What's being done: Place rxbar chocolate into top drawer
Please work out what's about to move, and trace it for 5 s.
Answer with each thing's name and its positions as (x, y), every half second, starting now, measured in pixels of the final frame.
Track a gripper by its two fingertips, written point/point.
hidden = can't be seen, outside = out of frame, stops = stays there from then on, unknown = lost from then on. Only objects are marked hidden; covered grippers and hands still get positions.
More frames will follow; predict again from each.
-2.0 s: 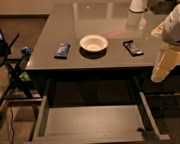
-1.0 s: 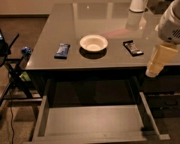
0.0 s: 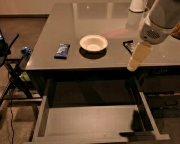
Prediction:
robot gripper: (131, 69)/(143, 28) (130, 70)/(142, 28) (125, 71)/(139, 34) (124, 71)/(139, 36) (121, 71)/(138, 39) (121, 64)/(140, 35) (121, 61)/(141, 34) (122, 55)/(146, 37) (123, 53)/(148, 39) (121, 52)/(146, 39) (121, 51)/(145, 39)

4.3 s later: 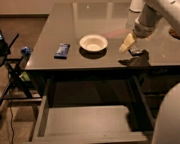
robot gripper: (121, 52)/(146, 39) (121, 51)/(145, 39) (121, 51)/(146, 40) (121, 53)/(145, 42) (121, 53)/(144, 44) (121, 54)/(143, 45) (123, 53)/(141, 46) (127, 51)/(137, 47) (128, 51)/(136, 47) (128, 51)/(136, 47) (130, 50)/(137, 47)

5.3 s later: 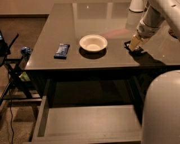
black chocolate rxbar: (134, 47) (135, 47) (137, 50) (139, 55) (141, 56) (145, 62) (147, 75) (144, 81) (133, 95) (126, 102) (125, 104)
robot gripper: (131, 50)/(138, 46) (132, 50)/(139, 46) (134, 54)/(140, 48) (136, 58)/(142, 52) (137, 60)/(143, 54) (141, 67)/(147, 60) (142, 79)/(148, 72) (139, 84)/(145, 77) (129, 98)/(135, 91) (122, 105)/(128, 98) (121, 107)/(127, 100)

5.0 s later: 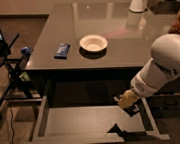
black chocolate rxbar: (125, 104) (119, 111) (112, 113) (107, 113) (106, 113) (105, 113) (104, 115) stops
robot gripper: (121, 107)/(127, 100) (114, 113)/(120, 107) (108, 115)/(114, 110) (103, 116)/(110, 111) (102, 116)/(108, 111) (101, 116)/(107, 111) (100, 117)/(106, 112) (99, 118)/(105, 113) stops

